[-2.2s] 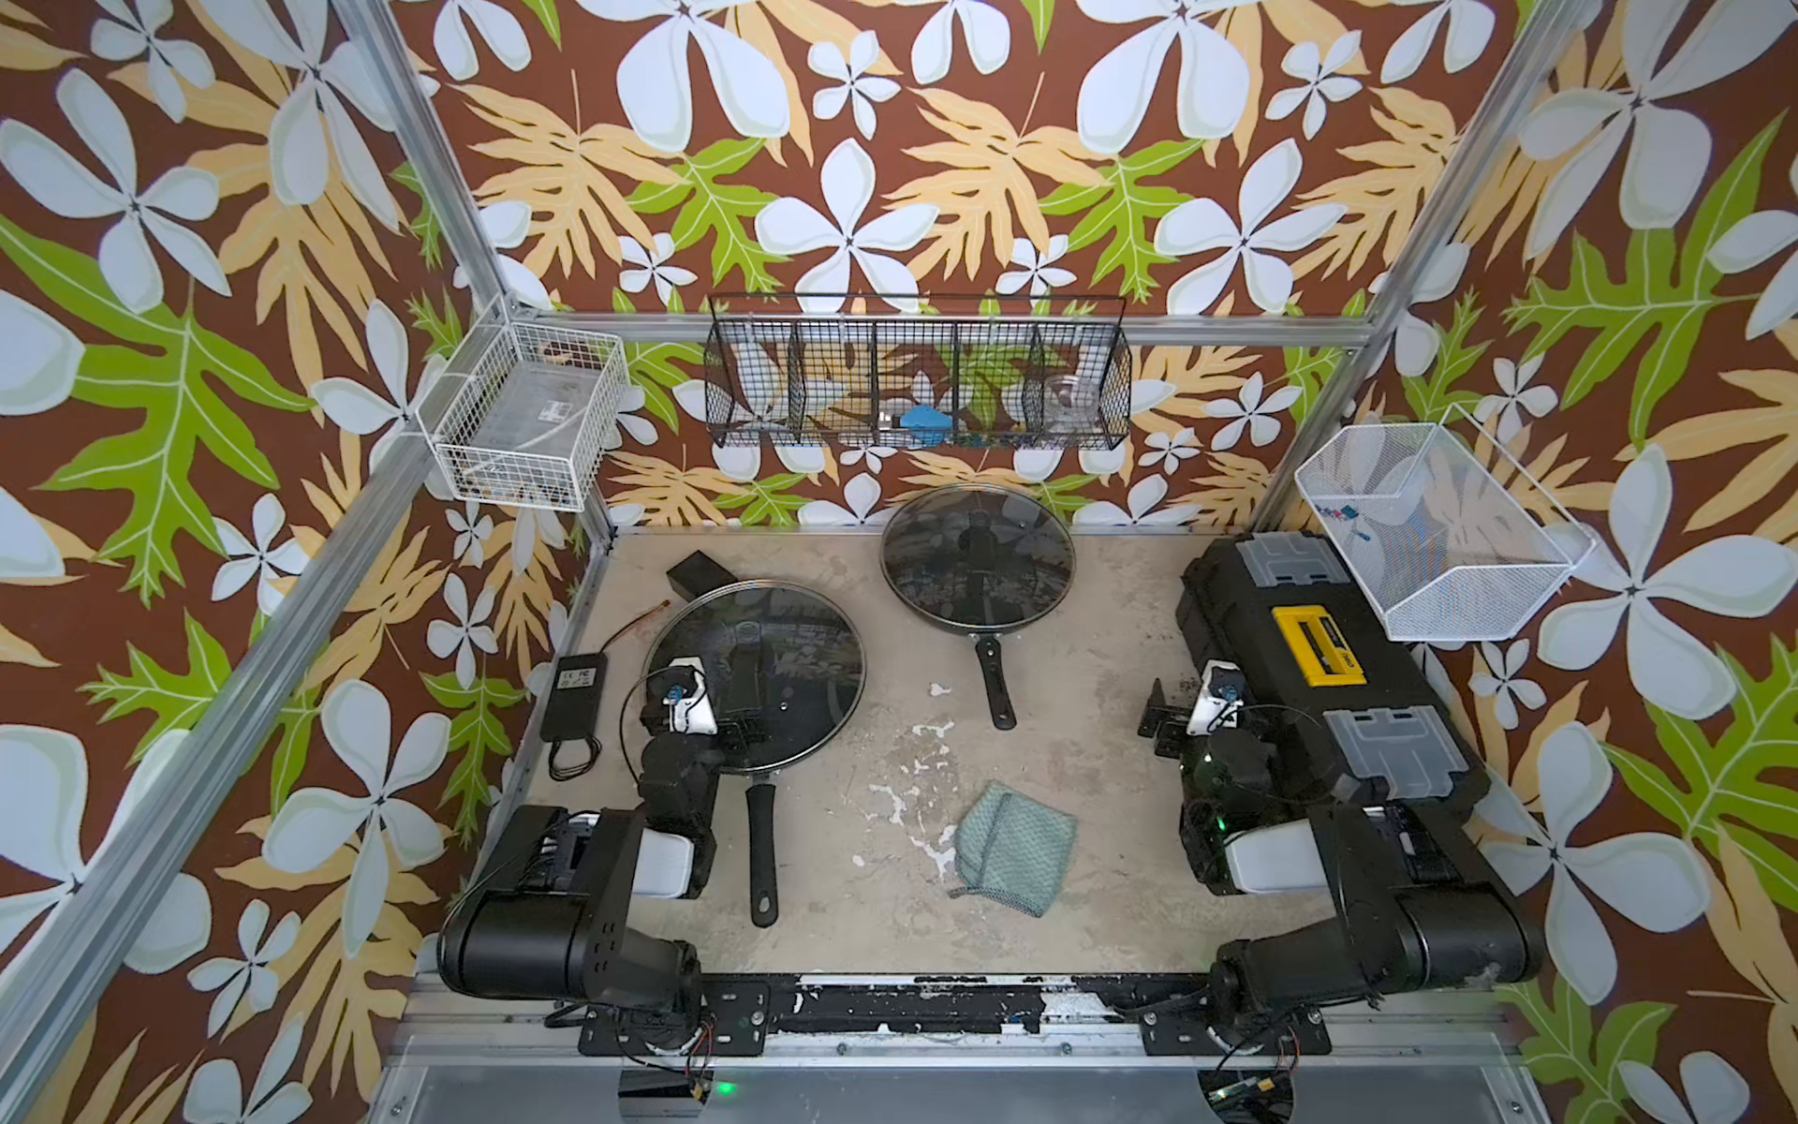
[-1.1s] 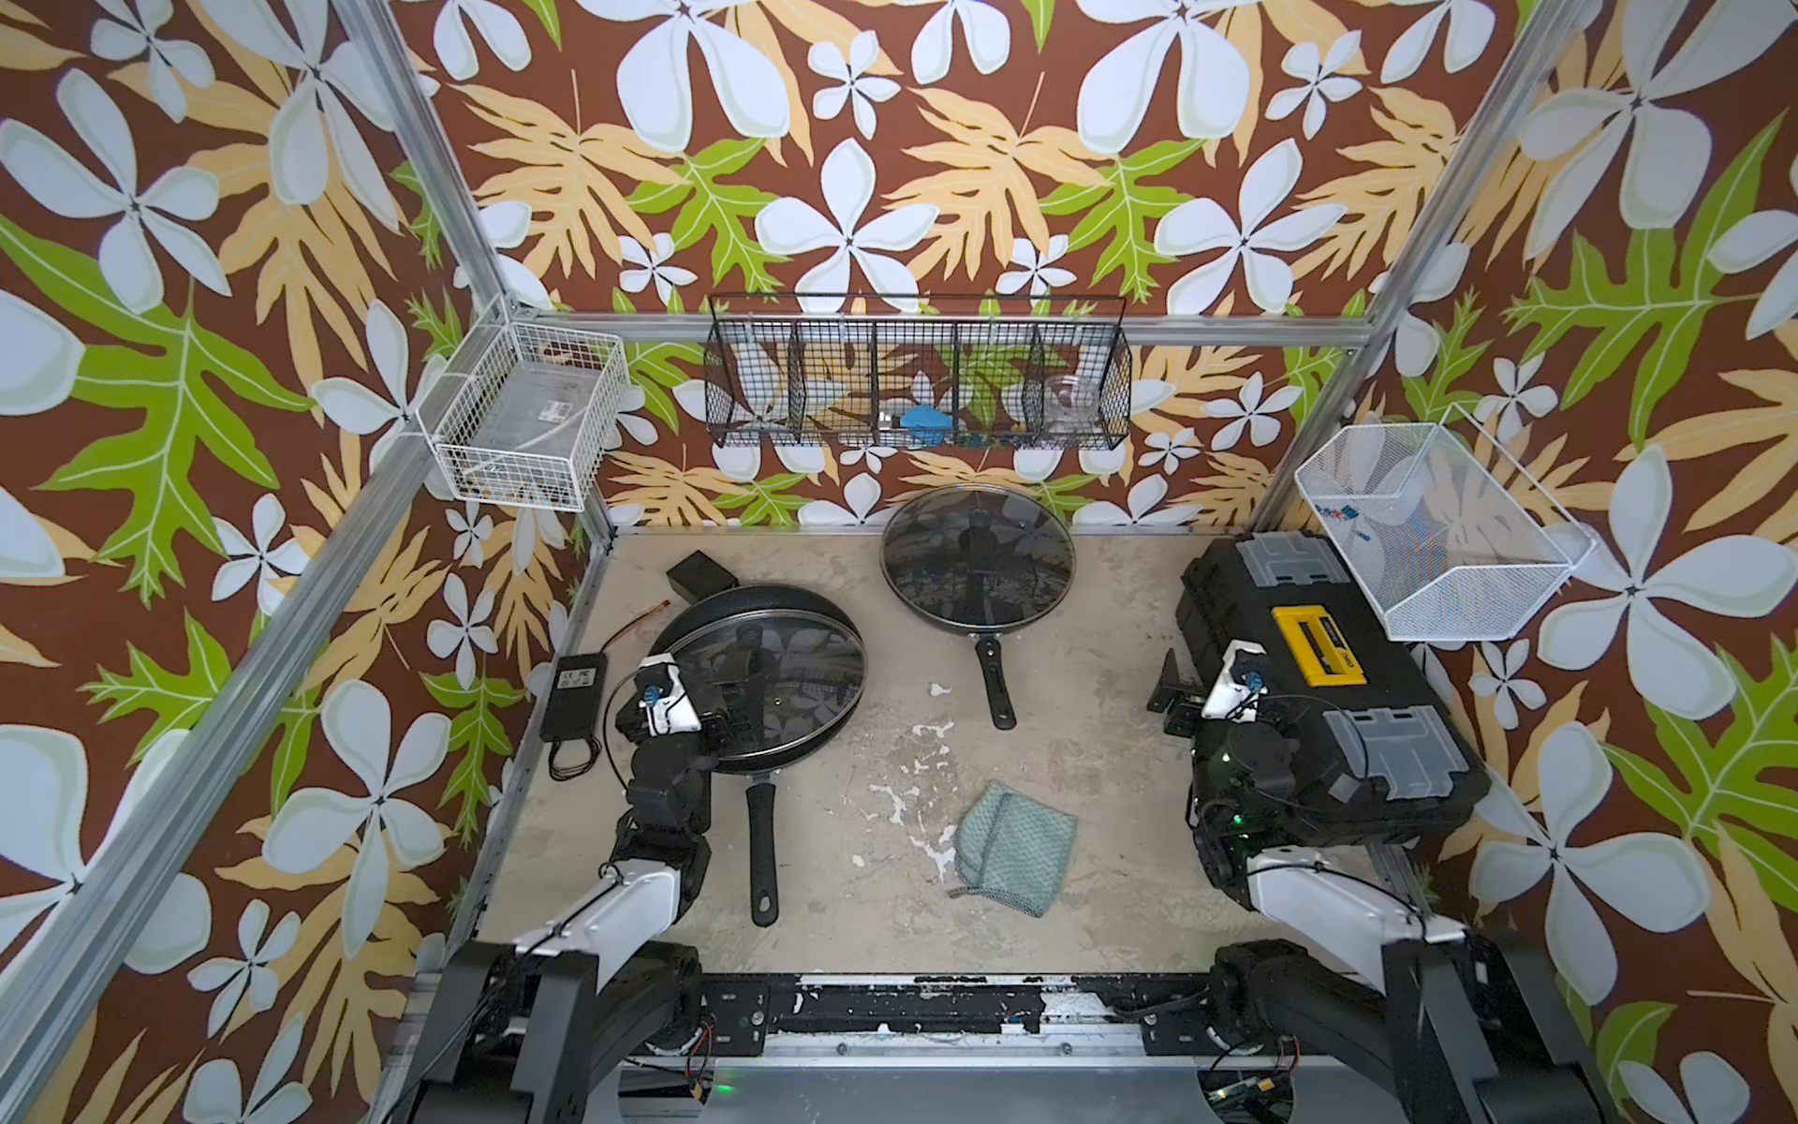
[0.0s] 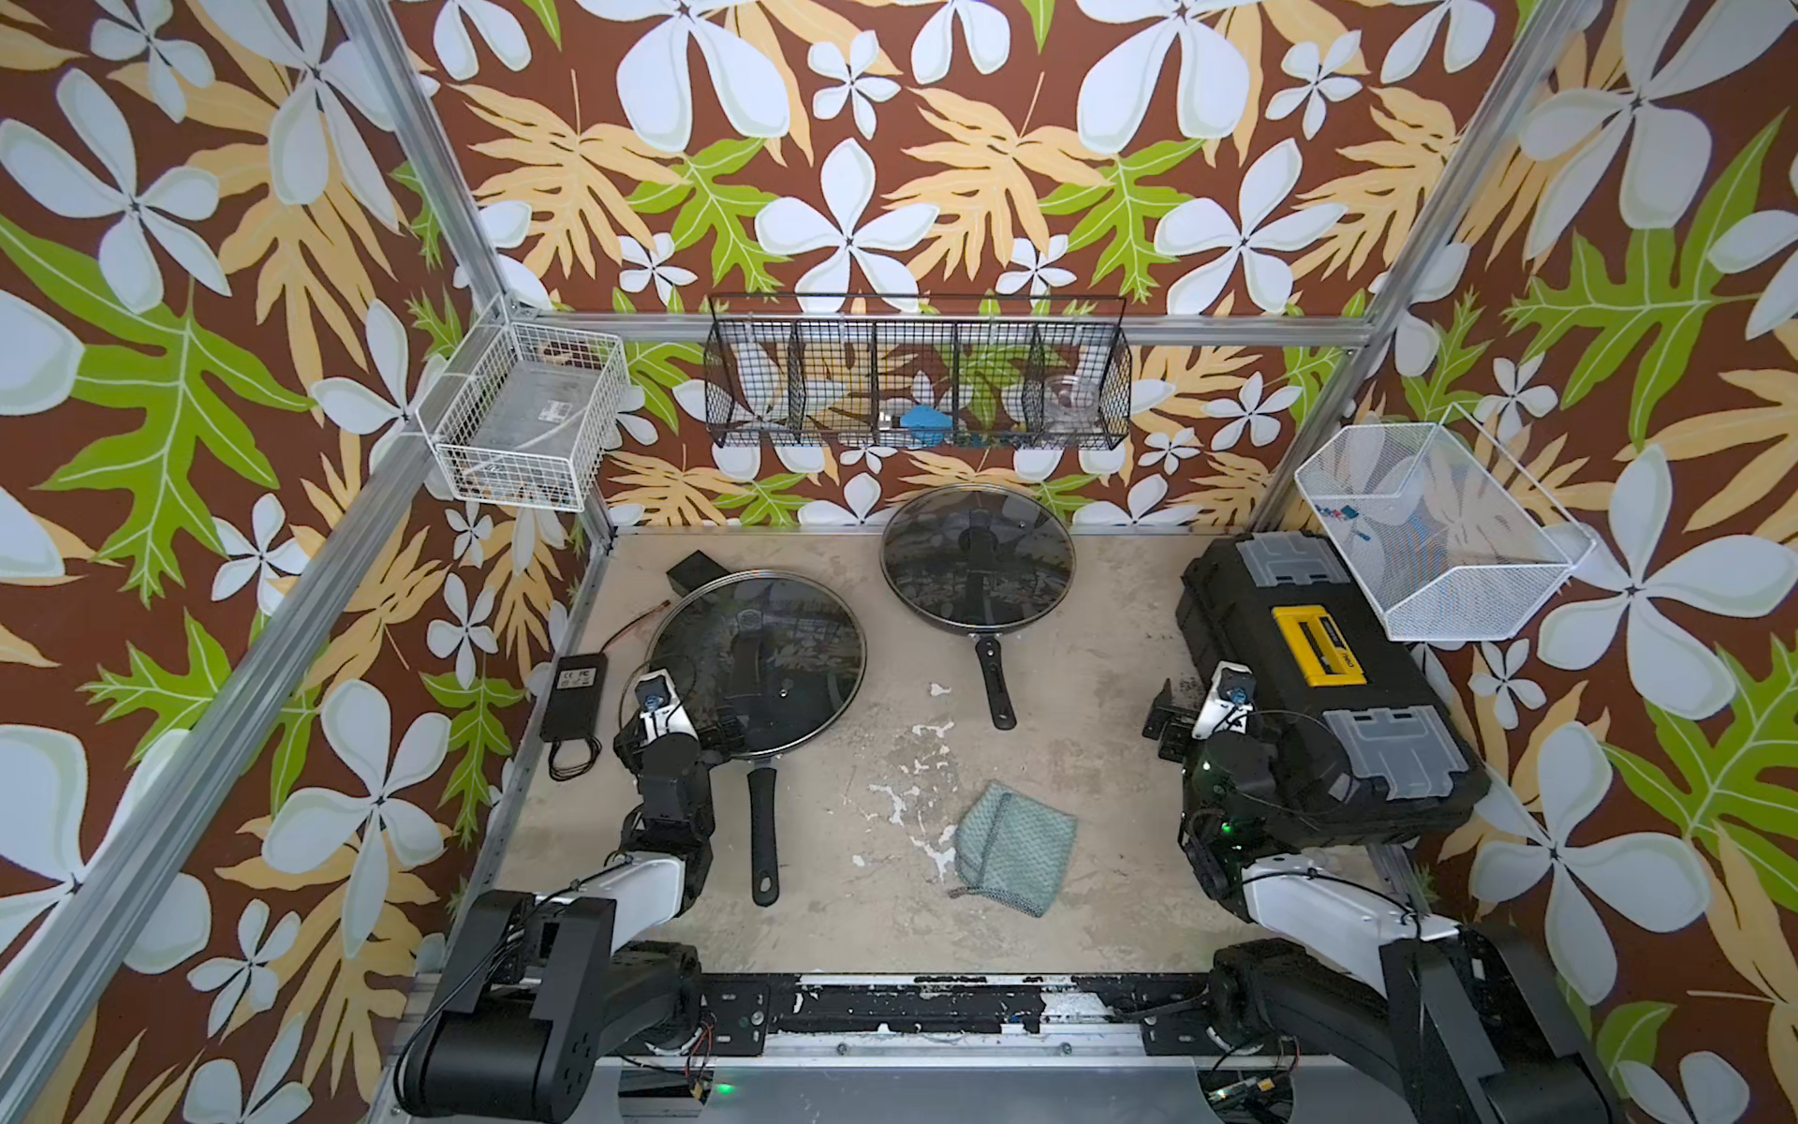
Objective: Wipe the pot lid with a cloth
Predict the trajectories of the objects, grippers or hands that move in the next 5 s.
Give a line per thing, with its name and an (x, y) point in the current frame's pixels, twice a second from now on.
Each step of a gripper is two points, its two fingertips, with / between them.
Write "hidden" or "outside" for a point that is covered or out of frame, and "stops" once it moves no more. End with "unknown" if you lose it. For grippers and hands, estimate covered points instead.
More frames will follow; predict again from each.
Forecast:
green cloth: (1014, 849) (1014, 849) (1014, 849) (1014, 849) (1014, 849) (1014, 849) (1013, 850) (1011, 848) (1007, 821) (998, 764) (987, 731)
robot's left gripper: (640, 715)/(711, 693) (602, 726)/(672, 690) (590, 694)/(655, 649) (664, 632)/(729, 599) (690, 655)/(767, 661) (748, 678)/(811, 723) (748, 681)/(811, 726) (744, 679)/(809, 722) (745, 681)/(809, 723) (707, 643)/(780, 642) (690, 625)/(765, 610)
robot's right gripper: (1168, 683)/(1246, 700) (1173, 685)/(1250, 705) (1171, 687)/(1248, 706) (1160, 656)/(1241, 669) (1040, 707)/(1112, 689) (983, 814)/(1044, 786) (983, 844)/(1032, 820) (991, 845)/(1026, 829) (1007, 831)/(1011, 830) (1012, 757)/(1016, 755) (980, 726)/(984, 724)

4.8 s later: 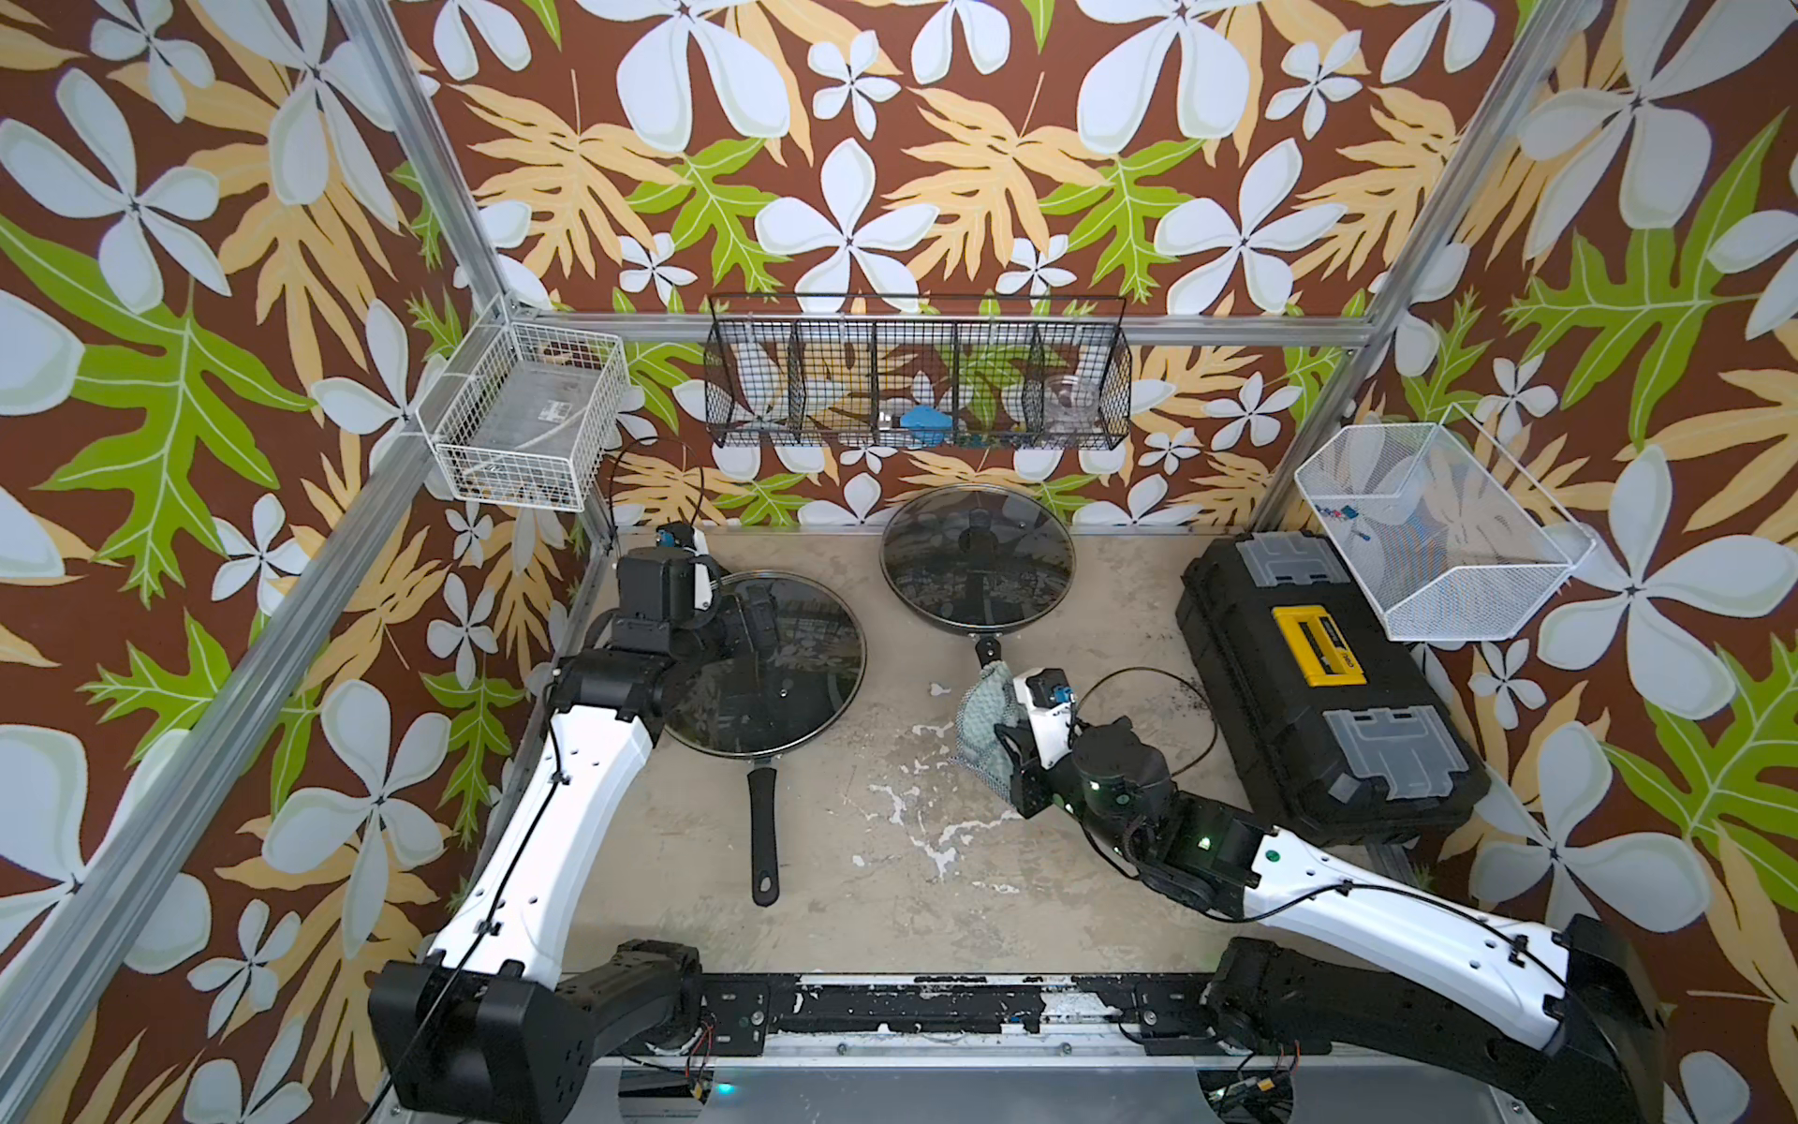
robot's left gripper: (701, 621)/(773, 604) (705, 644)/(772, 636) (739, 652)/(771, 650) (741, 656)/(766, 656) (743, 659)/(766, 658) (742, 671)/(765, 671) (745, 664)/(776, 661) (742, 671)/(772, 665) (750, 666)/(772, 660) stops

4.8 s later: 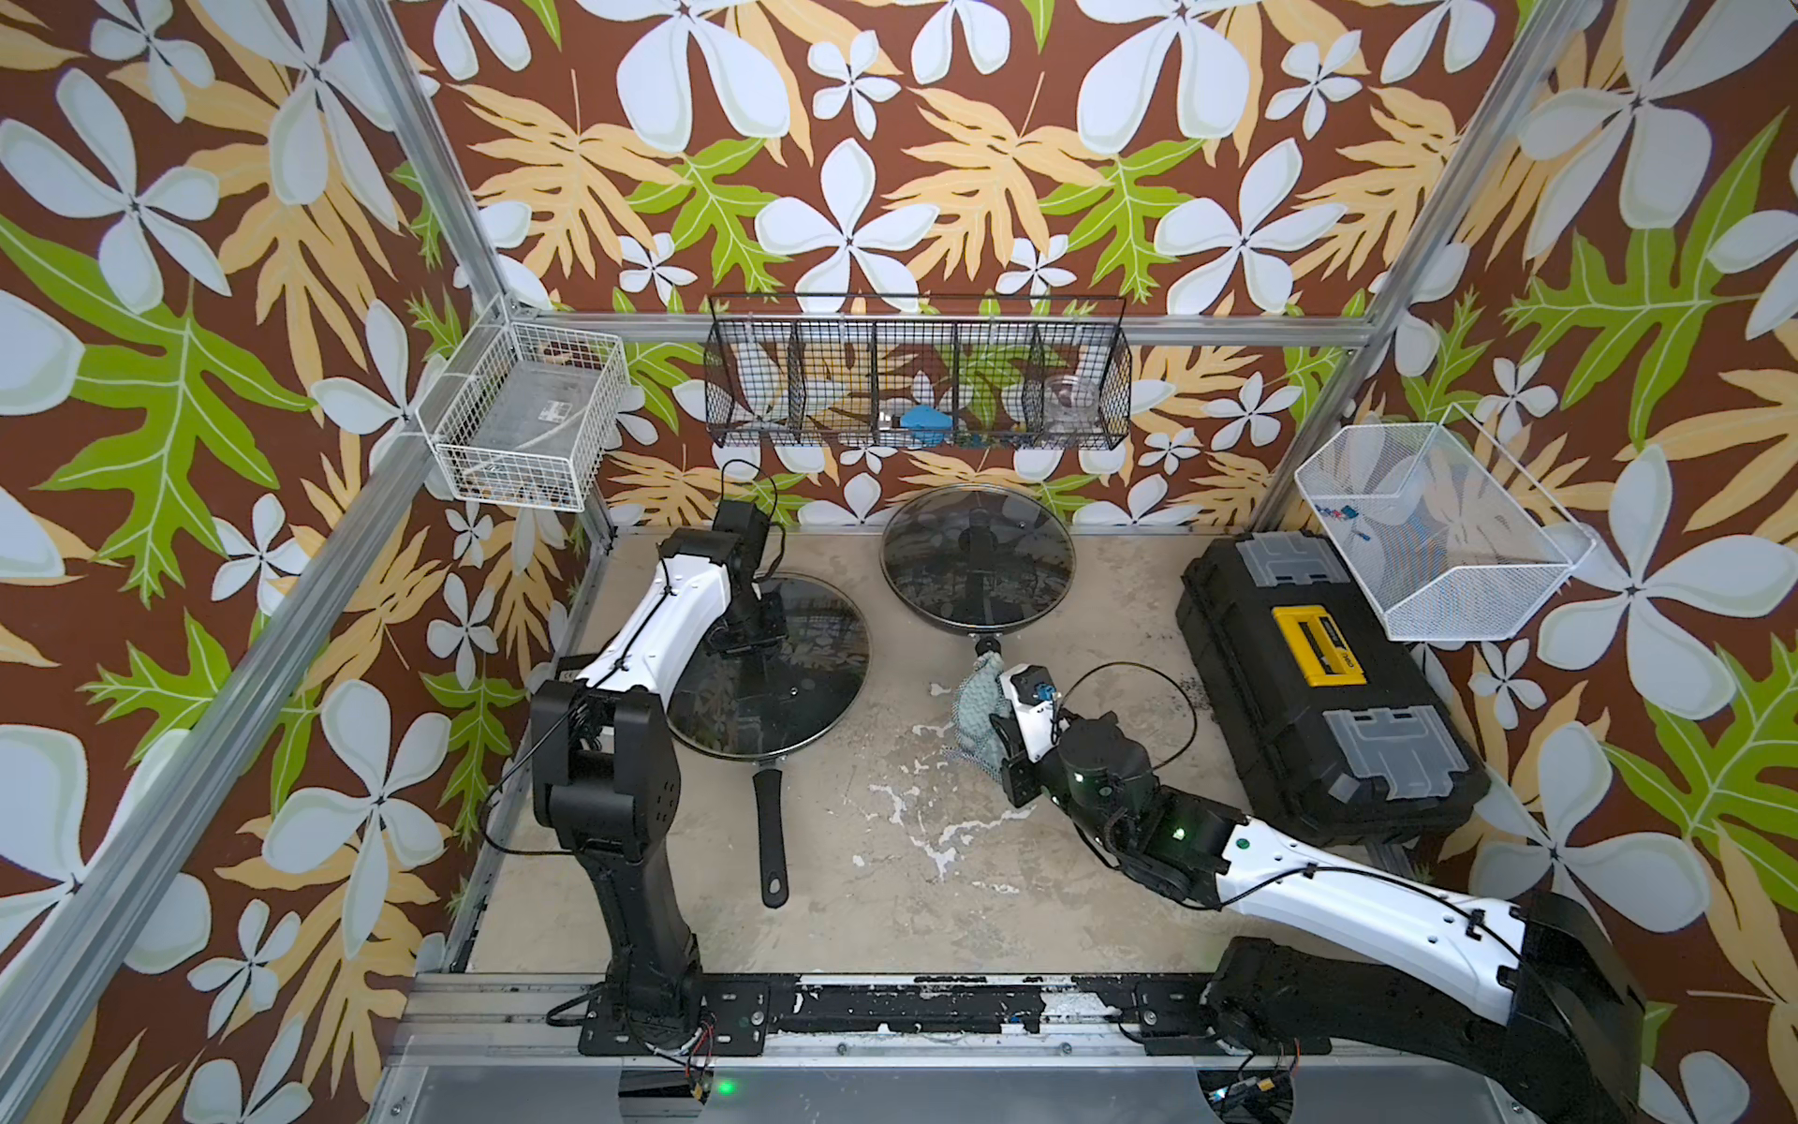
glass pot lid: (761, 663) (759, 655) (784, 615) (835, 612) (886, 608) (907, 618) (922, 630) (924, 617) stops
green cloth: (983, 719) (983, 719) (1006, 708) (1013, 695) (1021, 683) (975, 667) (946, 627) (941, 663) (945, 596) (940, 551) (956, 563)
robot's left gripper: (752, 656)/(770, 652) (743, 649)/(766, 644) (761, 623)/(783, 618) (830, 625)/(845, 626) (851, 612)/(857, 617) (868, 617)/(868, 622) (885, 632)/(884, 636) stops
robot's right gripper: (992, 718)/(996, 715) (992, 719)/(996, 717) (1007, 708)/(1011, 705) (1035, 687)/(1038, 685) (1039, 676)/(1040, 673) (986, 661)/(985, 657) (938, 613)/(939, 609) (927, 655)/(928, 653) (932, 602)/(933, 598) (914, 534)/(917, 533) (940, 560)/(941, 556)

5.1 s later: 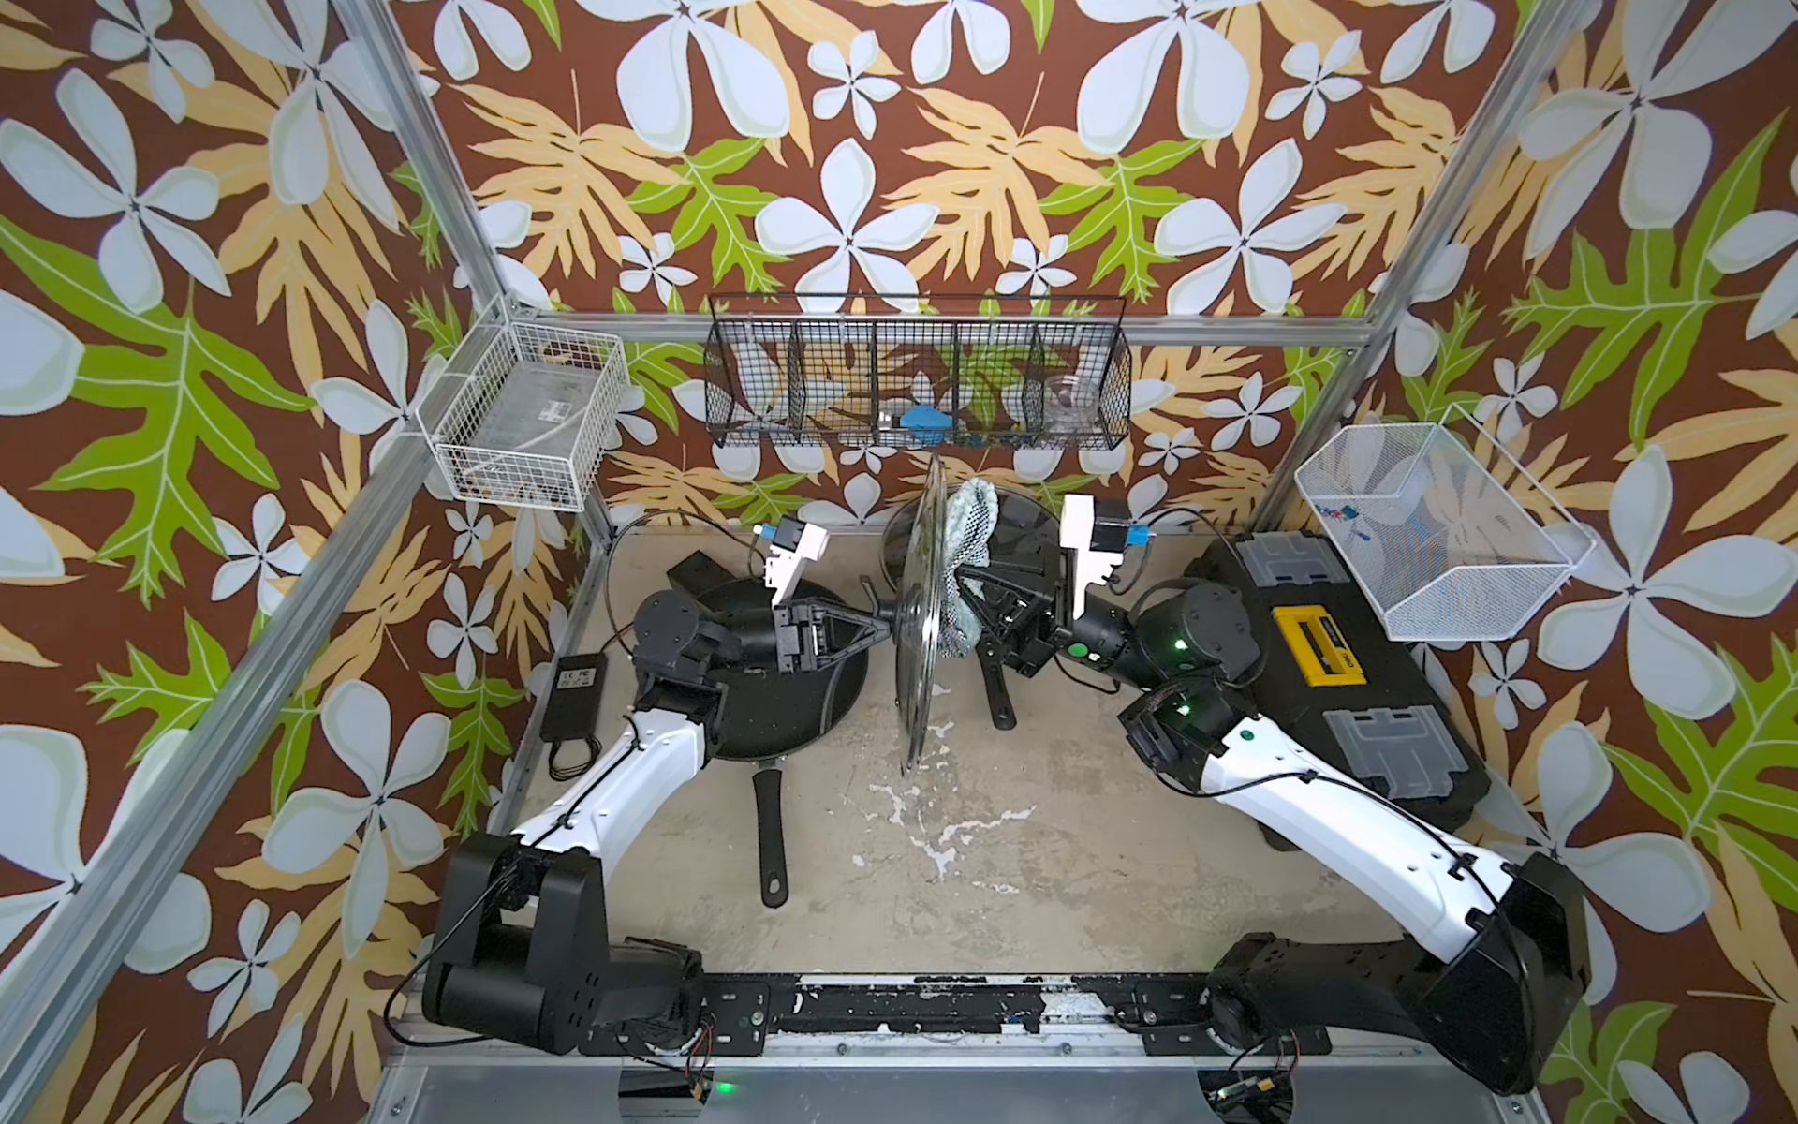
glass pot lid: (921, 615) (916, 613) (916, 613) (919, 613) (916, 607) (909, 593) (904, 590) stops
green cloth: (961, 568) (944, 511) (950, 534) (958, 542) (941, 542) (951, 608) (938, 582) (936, 618) (943, 660) (938, 654) (919, 562)
robot's left gripper: (889, 622)/(887, 625) (887, 621)/(885, 625) (887, 621)/(884, 626) (888, 618)/(886, 622) (887, 615)/(884, 618) (879, 608)/(876, 610) (877, 605)/(873, 608) stops
robot's right gripper: (943, 567)/(944, 563) (923, 497)/(925, 495) (927, 525)/(929, 523) (932, 539)/(934, 535) (921, 526)/(923, 525) (935, 604)/(936, 599) (918, 560)/(921, 556) (925, 611)/(927, 608) (949, 639)/(950, 635) (918, 681)/(920, 677) (906, 556)/(909, 554)

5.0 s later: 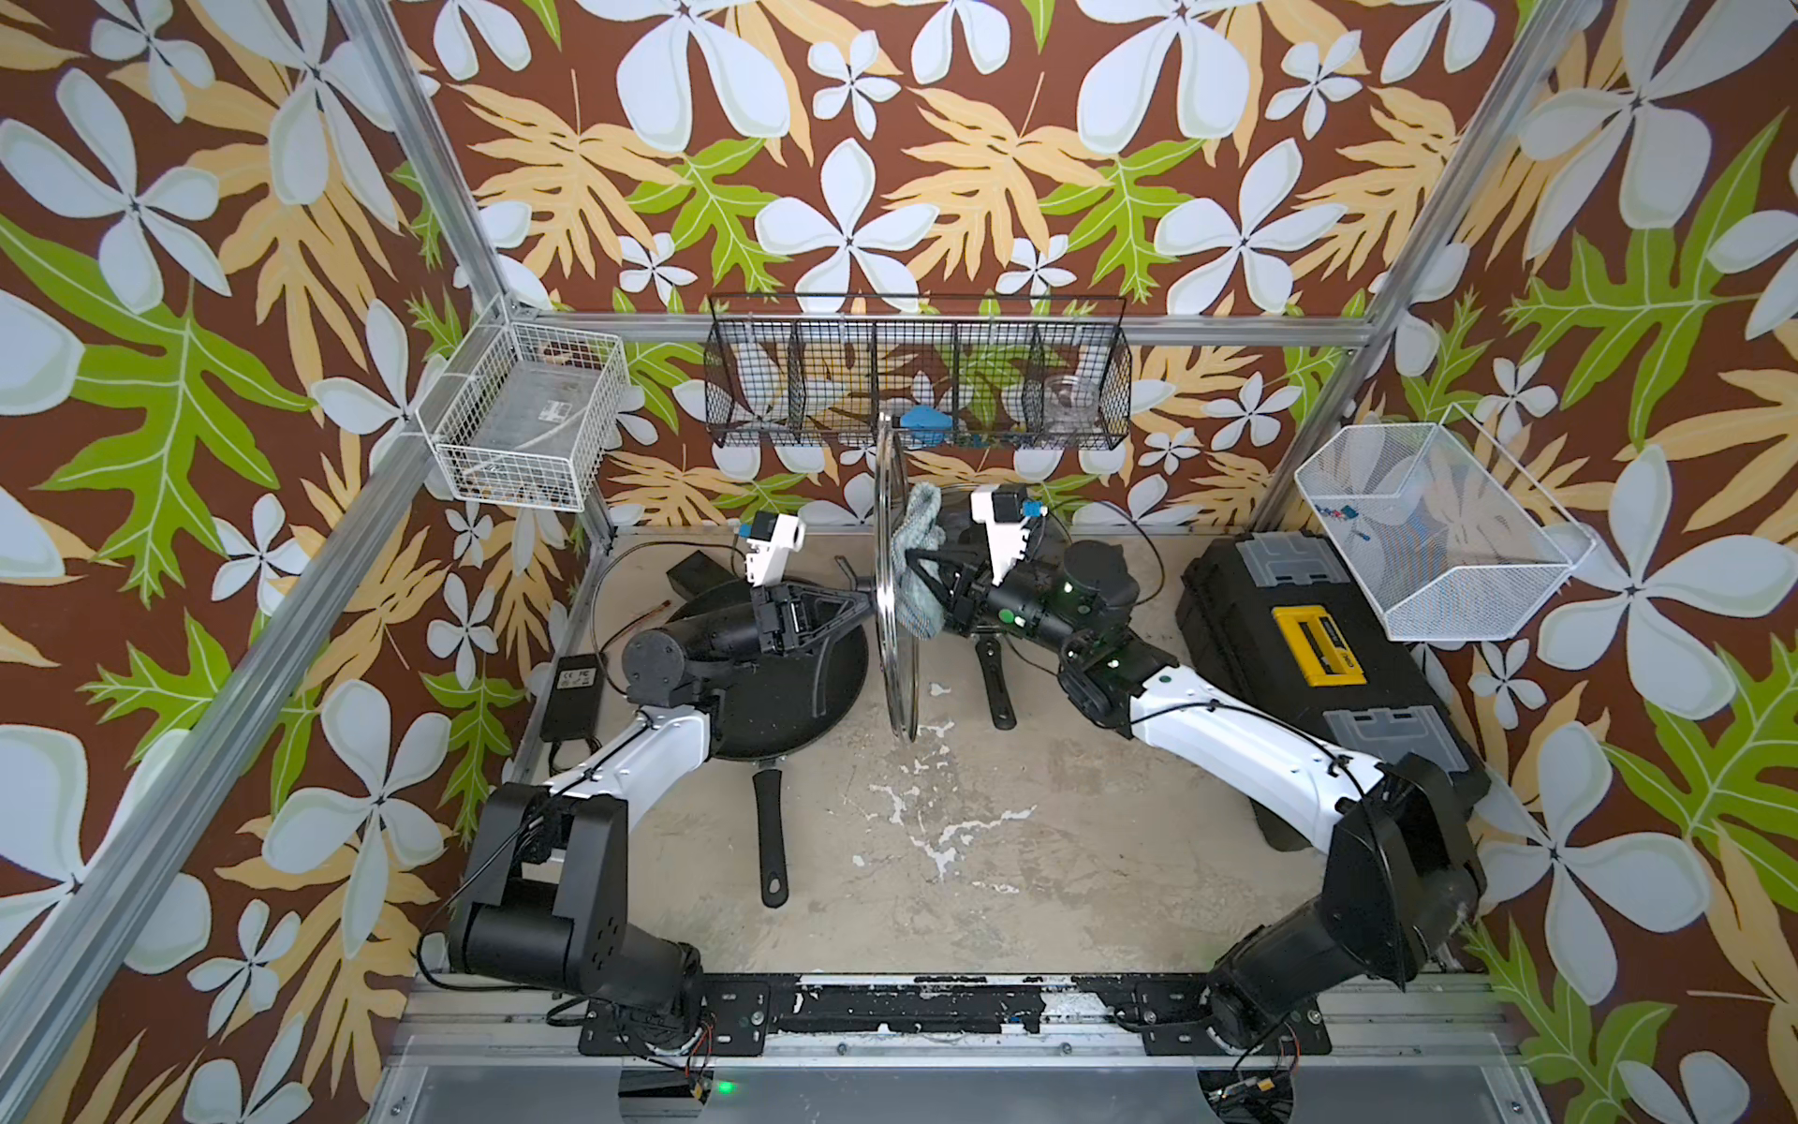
green cloth: (919, 562) (925, 652) (926, 673) (925, 647) (923, 617) (914, 569) (908, 536) (909, 560) (910, 584) (914, 630) (916, 656)
robot's right gripper: (906, 555)/(909, 553) (911, 615)/(912, 610) (893, 669)/(895, 666) (877, 524)/(880, 521) (907, 669)/(907, 663) (890, 626)/(892, 624) (892, 543)/(894, 539) (911, 695)/(912, 690) (890, 582)/(892, 579) (887, 606)/(888, 601) (888, 668)/(890, 665)

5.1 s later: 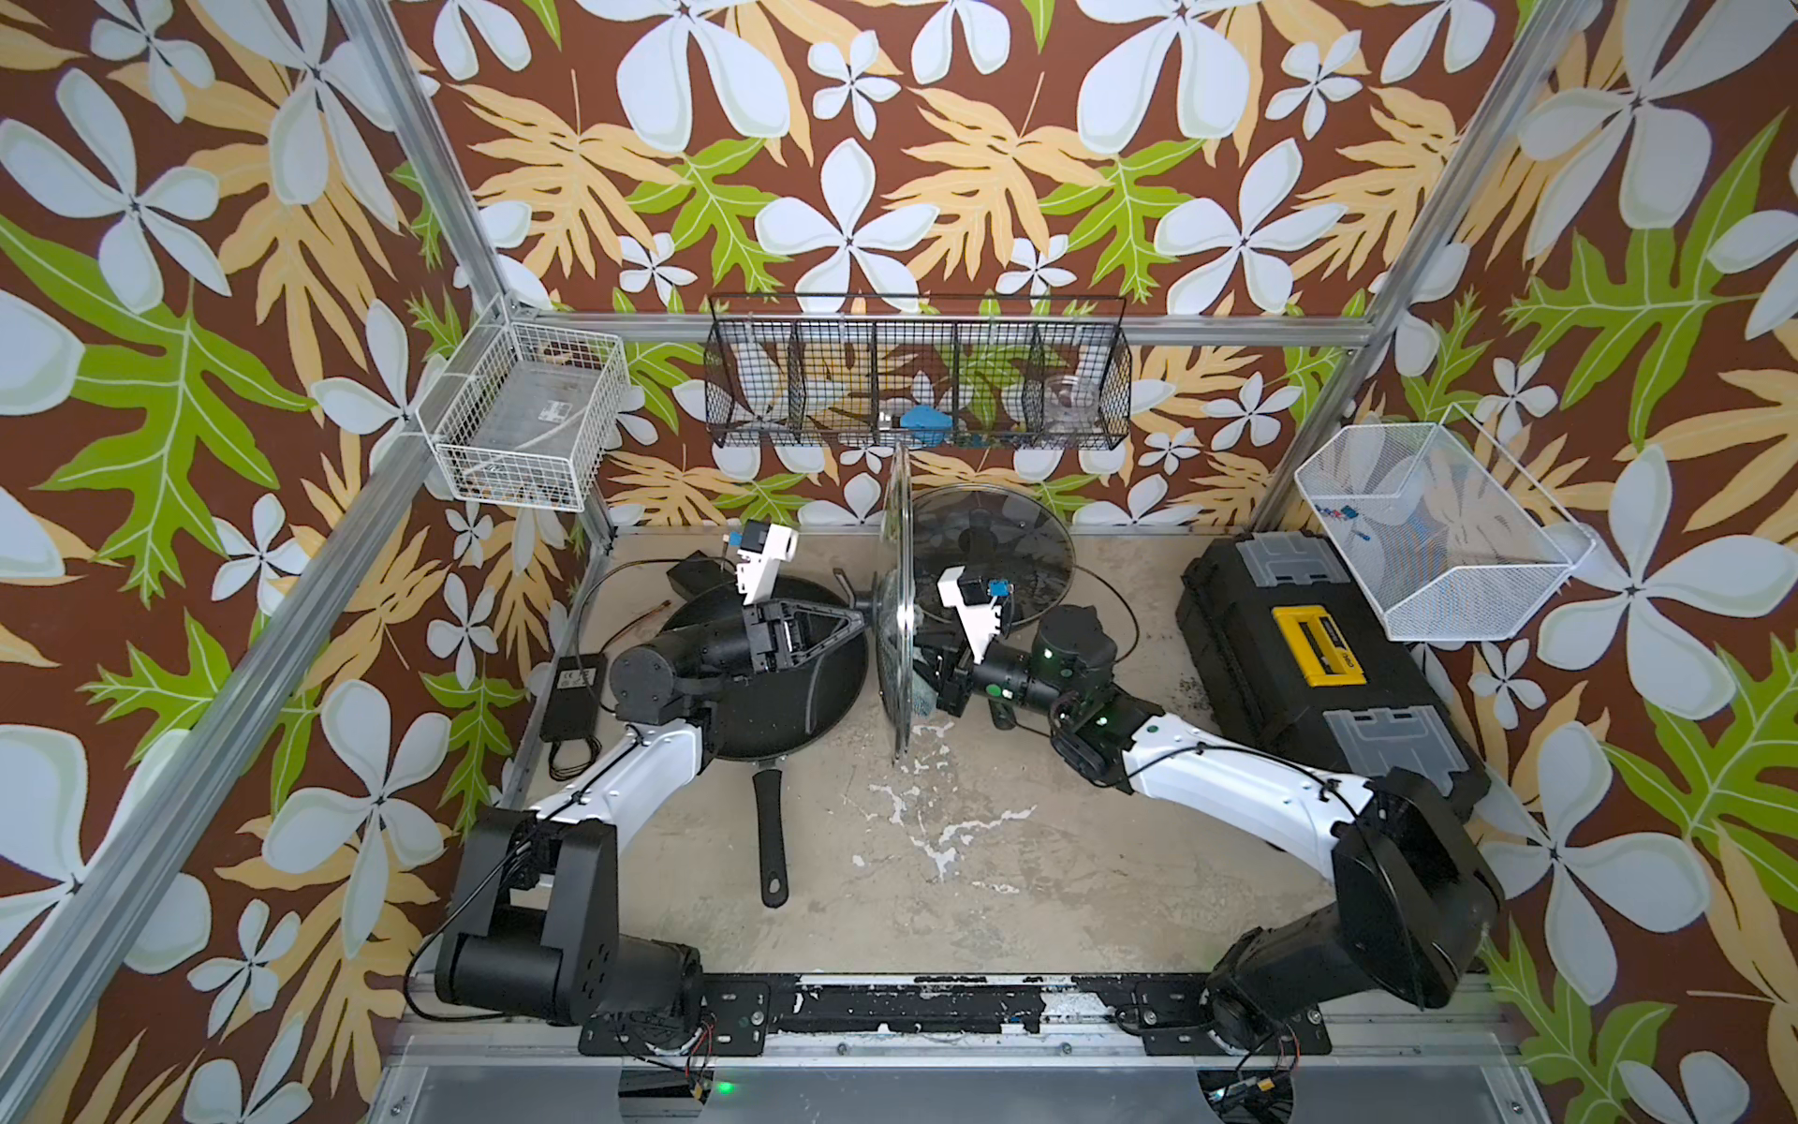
glass pot lid: (899, 599) (899, 600) (899, 602) (888, 601) (829, 584) (768, 620) (748, 623) (748, 615) (764, 610) (785, 629) (806, 649)
green cloth: (916, 658) (926, 585) (958, 593) (1006, 603) (1000, 603) (898, 617) (827, 606) (807, 625) (794, 663) (788, 620) (781, 576)
robot's left gripper: (868, 616)/(862, 616) (869, 615)/(863, 613) (868, 618)/(863, 618) (856, 615)/(854, 617) (787, 607)/(804, 604) (742, 640)/(765, 638) (742, 637)/(765, 636) (741, 629)/(765, 627) (743, 625)/(767, 622) (775, 650)/(799, 658) (784, 664)/(806, 679)
robot's right gripper: (886, 643)/(888, 640) (888, 532)/(890, 528) (944, 598)/(946, 594) (997, 602)/(1000, 598) (1005, 594)/(1008, 590) (894, 621)/(897, 617) (829, 598)/(833, 595) (805, 652)/(808, 649) (813, 657)/(816, 653) (820, 565)/(824, 562) (788, 579)/(791, 575)

